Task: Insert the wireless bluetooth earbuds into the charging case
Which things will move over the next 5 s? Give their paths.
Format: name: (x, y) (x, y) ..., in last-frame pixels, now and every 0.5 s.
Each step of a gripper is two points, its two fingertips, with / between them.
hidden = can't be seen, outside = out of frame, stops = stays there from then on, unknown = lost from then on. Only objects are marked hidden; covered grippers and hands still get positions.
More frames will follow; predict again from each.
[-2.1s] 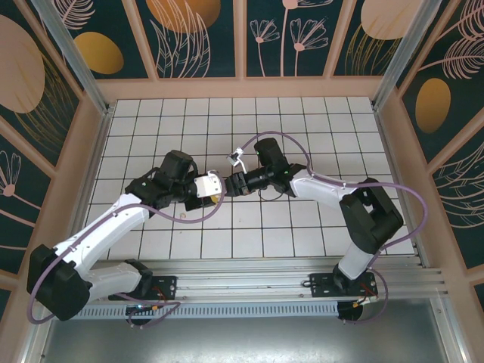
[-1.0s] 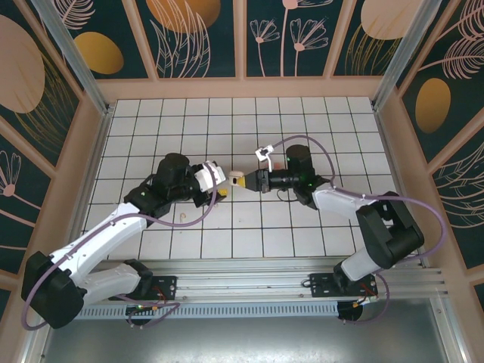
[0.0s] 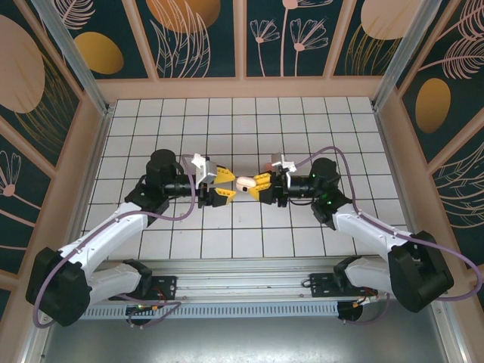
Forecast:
pale pink charging case: (246, 184) (241, 185) (239, 186) (237, 188) (237, 188) (236, 187) (236, 187) (236, 188) (238, 189) stops
robot's left gripper: (235, 179)/(236, 193) (236, 183)/(236, 192) (235, 185)/(235, 190) (234, 188)/(234, 192) (234, 188)/(234, 192) (235, 183)/(235, 196) (237, 186)/(237, 198) stops
robot's right gripper: (250, 189)/(250, 184) (243, 191)/(243, 185) (242, 193)/(242, 182) (244, 188)/(245, 172) (239, 190)/(238, 181) (239, 189)/(238, 183) (239, 190)/(238, 184) (239, 191)/(238, 185) (241, 192)/(240, 180) (242, 182)/(243, 171) (245, 172)/(248, 161)

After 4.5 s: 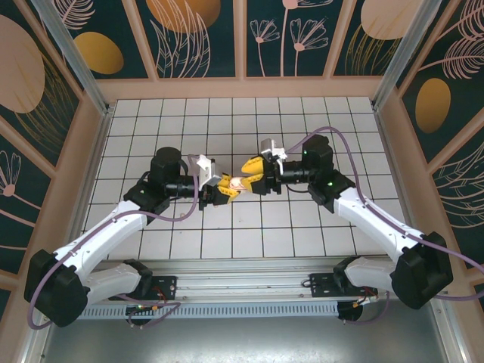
robot's right gripper: (242, 181)/(243, 170) (245, 171)/(248, 160) (249, 169)/(253, 158) (246, 185)/(248, 170) (243, 187)/(245, 173) (246, 173)/(250, 160) (246, 172)/(251, 160) (248, 176)/(251, 164) (247, 183)/(247, 175) stops

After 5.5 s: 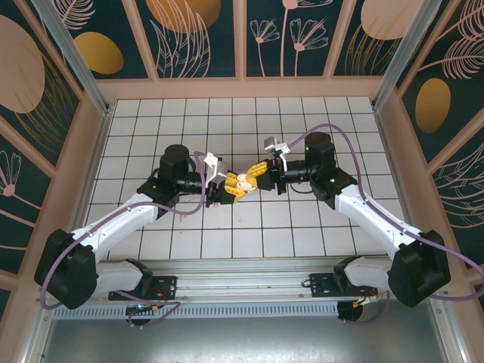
pale pink charging case: (246, 182) (239, 181) (232, 181) (221, 177) (206, 171) (191, 164) (172, 162) (163, 163) (162, 162) (161, 161) (160, 159)
robot's left gripper: (245, 186)/(245, 193) (245, 187)/(245, 192) (239, 186)/(239, 191) (219, 181)/(221, 184) (201, 175)/(203, 177) (192, 170)/(195, 171) (175, 168)/(178, 168) (166, 168)/(169, 167) (165, 168)/(168, 167) (164, 166)/(167, 165) (163, 164)/(166, 163)
robot's right gripper: (247, 178)/(247, 176) (247, 180)/(247, 172) (248, 177)/(250, 165) (244, 159)/(252, 151) (223, 172)/(233, 166) (220, 192)/(231, 188) (196, 206)/(208, 202) (181, 205)/(193, 203) (176, 209)/(188, 208) (179, 215)/(189, 213) (182, 215)/(188, 214)

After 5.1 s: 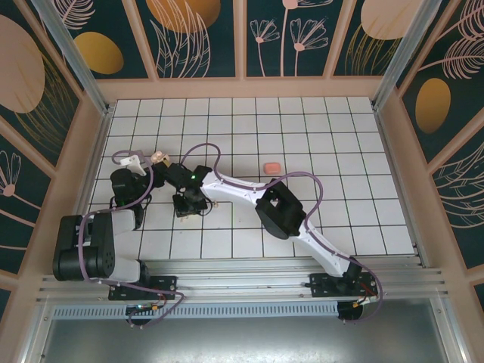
pale pink charging case: (160, 158) (160, 158) (163, 157) (168, 156) (178, 159) (184, 165) (186, 164) (186, 164) (187, 164) (187, 164) (191, 164)
small cream earbud: (185, 219) (203, 226) hidden hidden (261, 219) (261, 219) (262, 219) (262, 218) (261, 217) (261, 216) hidden
robot's left gripper: (163, 163)/(166, 162) (163, 164)/(166, 163) (165, 162)/(168, 161) (169, 162)/(172, 161) (180, 164)/(183, 164) (187, 171)/(189, 172) stops
robot's right gripper: (183, 215)/(189, 214) (204, 221)/(209, 220) (245, 220)/(250, 218) (255, 216)/(260, 211) (249, 205)/(260, 202) (255, 217)/(267, 218) (260, 218)/(268, 219) (259, 217)/(266, 218) stops

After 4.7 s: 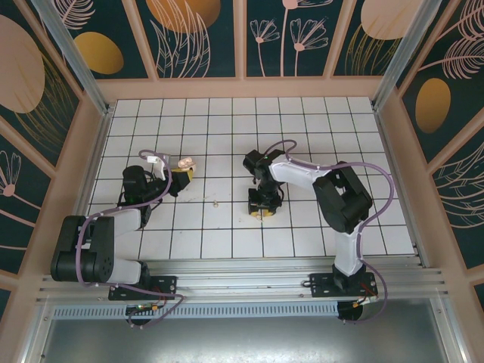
pale pink charging case: (187, 164) (193, 164) (200, 165) (212, 163) (227, 160) (225, 152) stops
small cream earbud: (260, 215) hidden hidden hidden (236, 152) (230, 152) (225, 154) hidden hidden hidden hidden
robot's left gripper: (188, 171)/(191, 172) (188, 171)/(191, 172) (193, 169)/(195, 171) (215, 166)/(217, 170) (226, 164)/(228, 168) (225, 156)/(228, 160) stops
robot's right gripper: (255, 215)/(264, 215) (257, 217)/(263, 217) (255, 202)/(259, 202) (243, 156)/(246, 156) (238, 149)/(241, 148) (232, 147)/(235, 147) (226, 152)/(228, 151) (222, 151)/(224, 151) (223, 154)/(227, 154) stops

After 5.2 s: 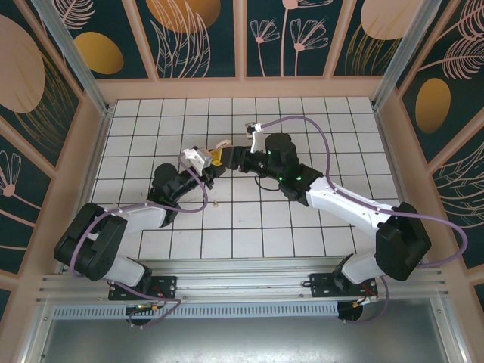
pale pink charging case: (224, 148) (223, 148) (222, 147) (222, 148) (222, 148) (221, 146) (205, 143) (178, 144) (169, 146) stops
small cream earbud: hidden hidden (223, 150) (223, 151) (223, 151) (221, 149) (204, 146) (177, 146) (168, 148) stops
small cream earbud: (216, 203) (216, 203) (216, 203) (216, 203) (216, 203) (216, 203) (216, 203) (216, 203) (217, 205) (222, 207) (226, 210)
robot's left gripper: (225, 153)/(228, 157) (225, 153)/(228, 157) (225, 152)/(228, 156) (225, 153)/(228, 156) (225, 154)/(228, 157) (225, 153)/(228, 157) (201, 144)/(204, 146) (177, 150)/(180, 150) (169, 152)/(173, 151) stops
robot's right gripper: (220, 152)/(229, 151) (221, 150)/(231, 149) (226, 147)/(232, 146) (227, 147)/(230, 147) (225, 148)/(228, 148) (224, 147)/(230, 146) (227, 140)/(235, 140) (222, 177)/(231, 177) (202, 192)/(210, 191) (201, 200)/(209, 198) (211, 207)/(219, 204)

